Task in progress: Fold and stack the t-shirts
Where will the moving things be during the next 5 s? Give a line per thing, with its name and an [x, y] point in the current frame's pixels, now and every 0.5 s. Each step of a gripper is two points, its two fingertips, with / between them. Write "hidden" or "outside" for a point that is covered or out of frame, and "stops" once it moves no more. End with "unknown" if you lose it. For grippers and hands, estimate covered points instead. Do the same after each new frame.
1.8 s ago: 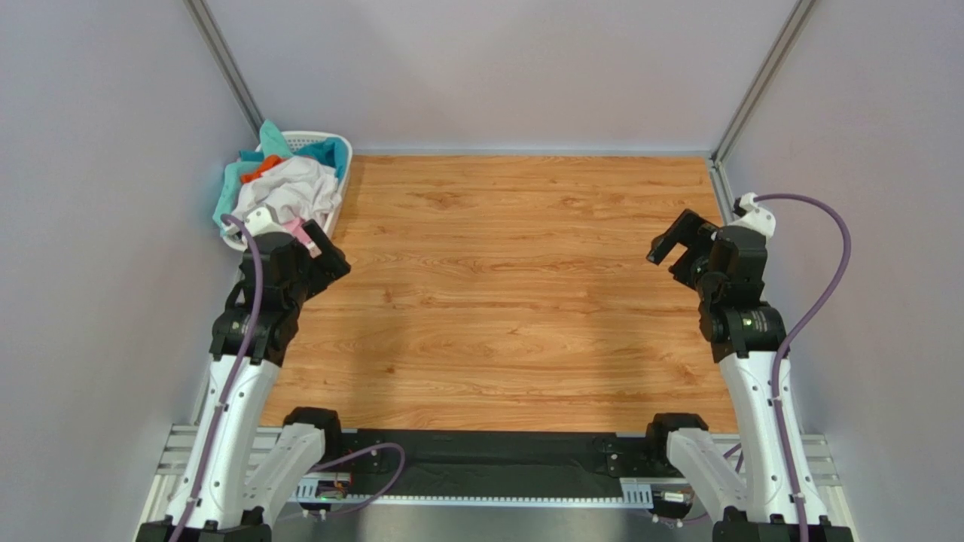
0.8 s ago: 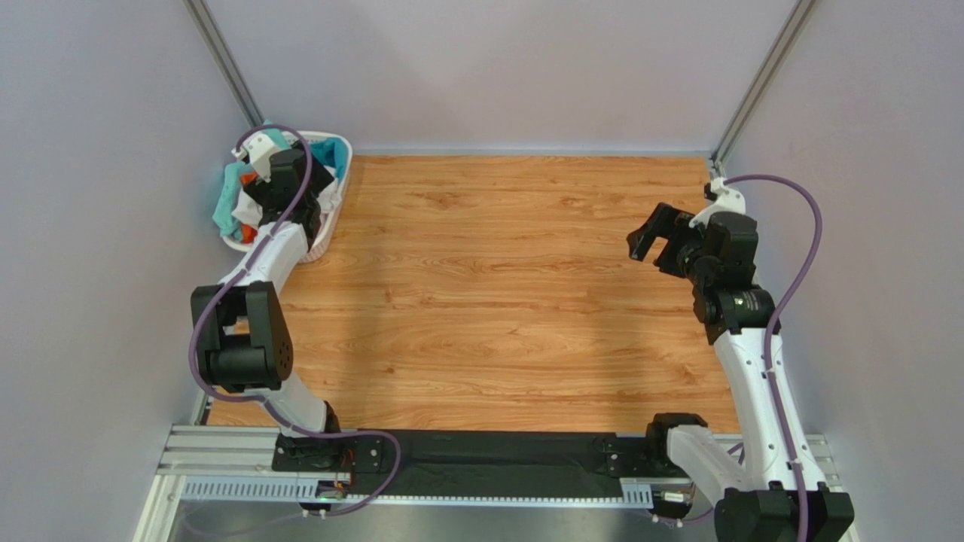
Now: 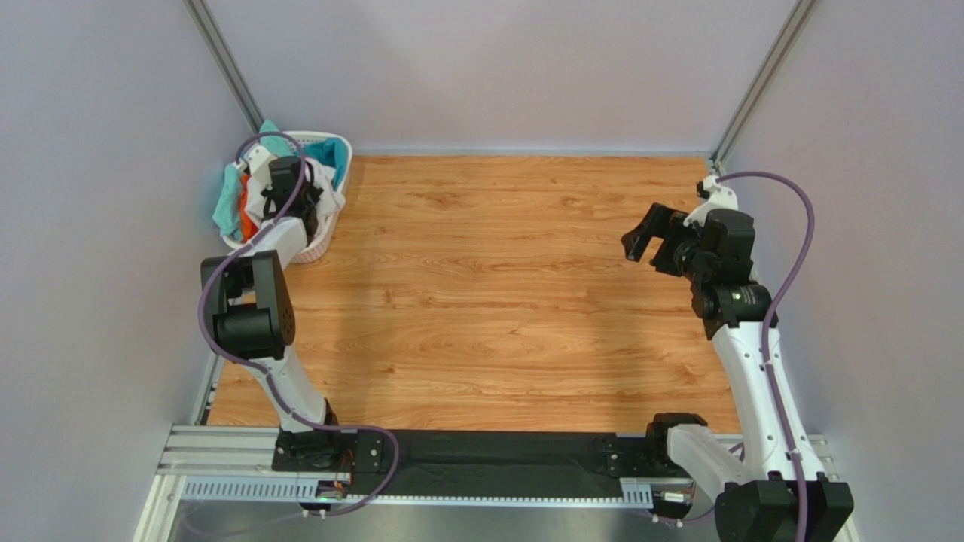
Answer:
white t-shirt: [294, 193] [342, 193] [423, 200] [519, 248] [533, 296] [514, 319] stops
robot's left gripper: [303, 189]/[303, 189] [344, 177]/[344, 177] [423, 148]/[423, 148] [505, 159]/[505, 159] [406, 274]/[442, 265] [424, 338]/[460, 334] [457, 347]/[483, 345] [456, 343]/[478, 344] [464, 347]/[465, 348] [451, 335]/[451, 335] [399, 335]/[399, 335]
robot's right gripper: [625, 237]/[665, 248] [624, 235]/[664, 242] [627, 236]/[668, 241] [644, 234]/[689, 243] [618, 243]/[657, 254] [553, 272]/[591, 277] [555, 277]/[593, 284] [559, 279]/[597, 285] [561, 279]/[601, 284] [558, 282]/[597, 287] [527, 276]/[559, 279]

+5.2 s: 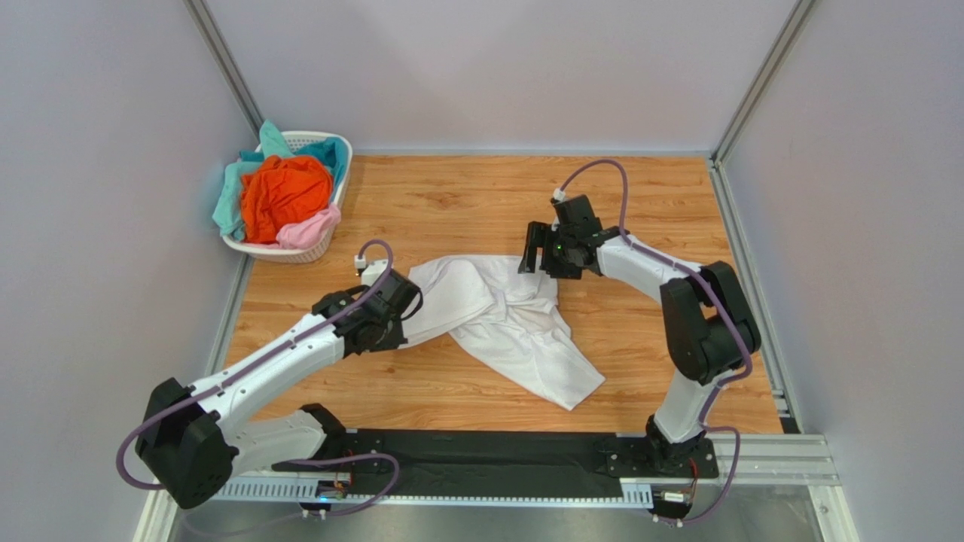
white t-shirt: [506, 319] [506, 318] [505, 315] [512, 302] [458, 252] [524, 263] [521, 298] [546, 304] [562, 285] [561, 285] [542, 294]
robot's left gripper: [390, 340]/[390, 340] [388, 340]/[388, 340] [385, 341]/[385, 341] [366, 302]/[366, 302] [323, 222]/[323, 222] [249, 217]/[249, 217] [338, 155]/[338, 155] [388, 204]/[425, 198] [398, 212]/[437, 203] [453, 279]/[489, 274] [417, 316]/[456, 309]
robot's right gripper: [520, 270]/[550, 275] [519, 265]/[541, 269] [520, 254]/[530, 255] [540, 218]/[540, 218] [606, 159]/[606, 159] [716, 172]/[716, 172] [724, 149]/[724, 149] [597, 215]/[630, 221] [599, 220]/[640, 232] [586, 273]/[624, 286] [546, 306]/[585, 313]

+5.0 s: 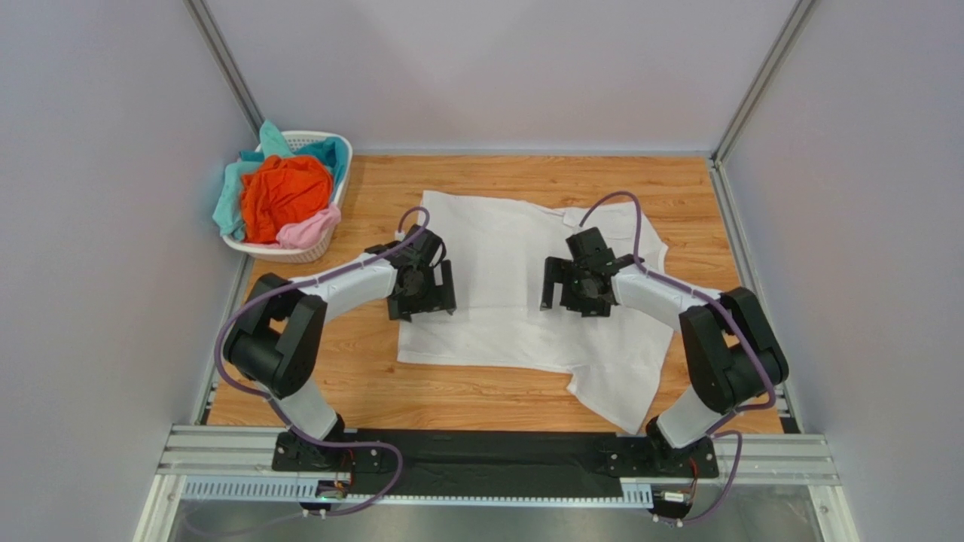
white t-shirt: [541, 295] [517, 313] [517, 313] [517, 313] [517, 313] [517, 312] [517, 309] [518, 307] [518, 307] [517, 306] [519, 285]
robot's left gripper: [411, 319]/[449, 312] [359, 336]/[399, 324] [397, 290]/[435, 279] [401, 309]/[438, 300] [396, 312]/[434, 304] [394, 313]/[432, 305] [393, 313]/[431, 306] [392, 305]/[431, 298] [392, 282]/[431, 274] [398, 281]/[435, 272] [407, 255]/[442, 246]
robot's right gripper: [542, 308]/[581, 314] [516, 313]/[558, 316] [577, 247]/[612, 262] [584, 243]/[610, 254] [594, 247]/[597, 249] [596, 224]/[596, 224] [591, 192]/[592, 193] [578, 161]/[601, 186] [582, 249]/[617, 267] [584, 265]/[620, 281] [589, 238]/[623, 255]

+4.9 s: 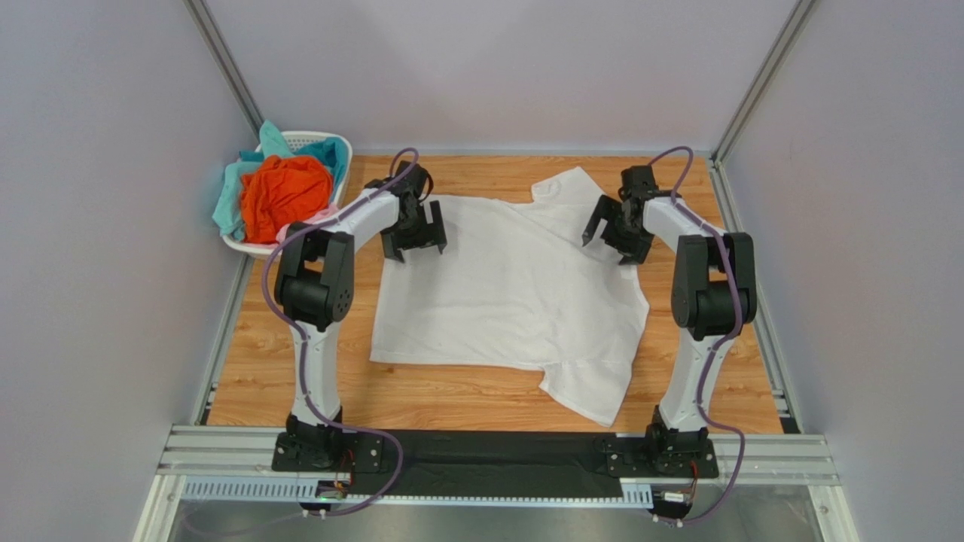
white t-shirt: [518, 288] [521, 278] [521, 277] [521, 277] [521, 277] [521, 277] [520, 279] [518, 280] [514, 273] [515, 260] [515, 252]
robot's left gripper: [405, 260]/[441, 252] [399, 248]/[436, 238] [363, 358]/[400, 339] [364, 369]/[390, 352] [385, 346]/[385, 346] [381, 349]/[381, 349] [378, 350]/[378, 350] [376, 353]/[376, 353] [379, 337]/[379, 337] [386, 302]/[386, 302] [385, 284]/[385, 284]
robot's right gripper: [587, 245]/[621, 262] [595, 225]/[630, 242] [619, 260]/[656, 283] [603, 277]/[637, 298] [608, 289]/[642, 309] [569, 363]/[610, 364] [578, 405]/[612, 405] [595, 409]/[596, 409] [595, 355]/[595, 355] [605, 298]/[605, 298] [602, 257]/[602, 257]

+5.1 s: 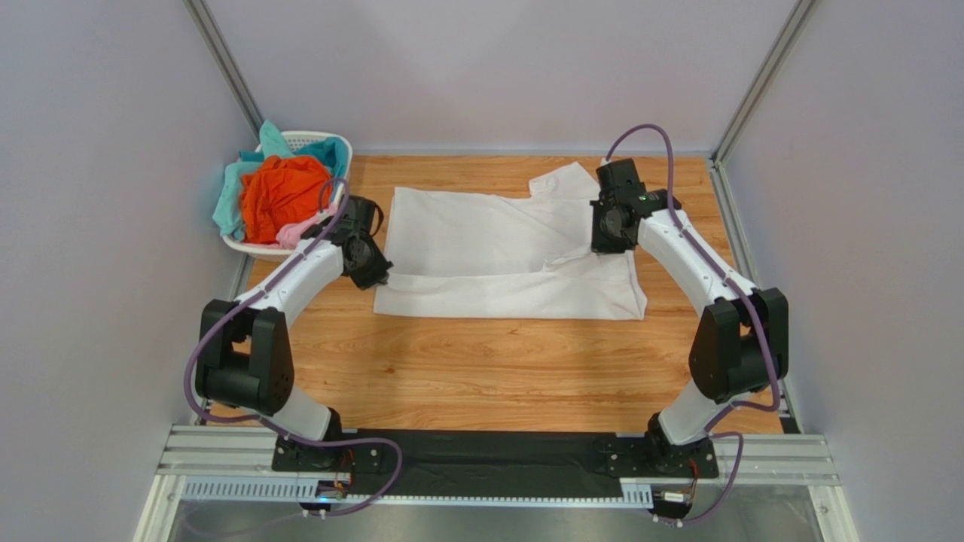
white t-shirt: [515, 250] [515, 249] [515, 248] [515, 248] [514, 266] [509, 300] [508, 309] stops
robot's left gripper: [384, 281]/[384, 281] [386, 273]/[386, 273] [369, 270]/[403, 250] [394, 272]/[428, 254] [396, 294]/[429, 276] [381, 346]/[416, 327] [373, 270]/[410, 252] [380, 232]/[408, 220] [372, 240]/[390, 233] [386, 243]/[389, 242] [389, 249]/[389, 249]
robot's right gripper: [601, 251]/[601, 251] [593, 242]/[593, 242] [572, 235]/[612, 239] [567, 260]/[607, 266] [569, 283]/[607, 292] [573, 332]/[614, 342] [573, 262]/[616, 273] [579, 263]/[621, 273] [583, 267]/[624, 277] [583, 272]/[624, 281] [569, 216]/[607, 226]

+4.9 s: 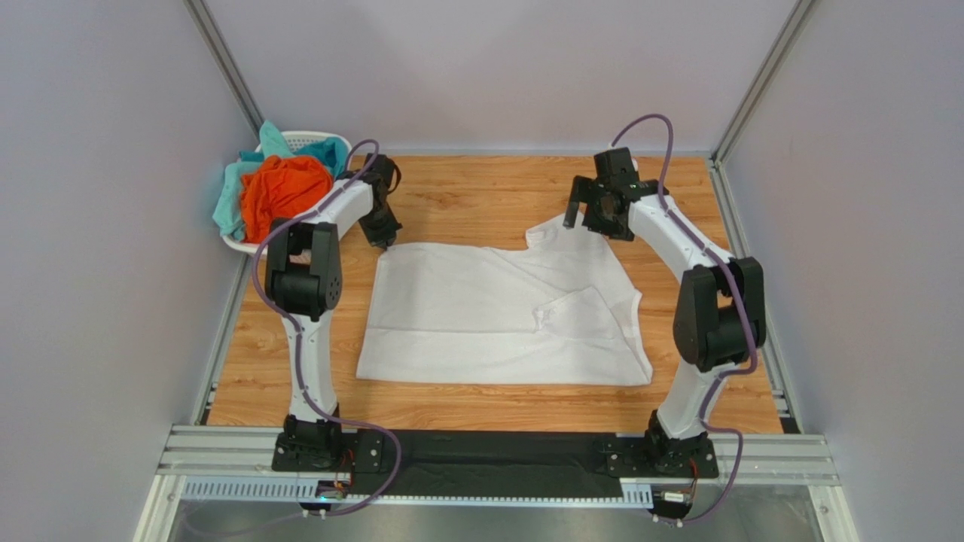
white t-shirt: [508, 309] [508, 309] [508, 309] [508, 310] [508, 320] [508, 330] [506, 333] [506, 334] [506, 331] [505, 322] [499, 301]
robot's left gripper: [388, 248]/[388, 248] [390, 250]/[390, 250] [388, 249]/[388, 249] [388, 251]/[388, 251] [384, 273]/[384, 273] [377, 291]/[377, 291] [376, 301]/[376, 301] [346, 319]/[382, 300] [384, 301]/[420, 285] [394, 331]/[428, 315] [419, 355]/[453, 338]
robot's right gripper: [571, 226]/[611, 236] [561, 204]/[592, 210] [575, 216]/[580, 217] [585, 224]/[585, 224] [604, 252]/[604, 252] [612, 271]/[612, 271] [609, 306]/[611, 306] [584, 337]/[625, 349] [564, 308]/[600, 324] [552, 302]/[587, 320] [531, 227]/[564, 237]

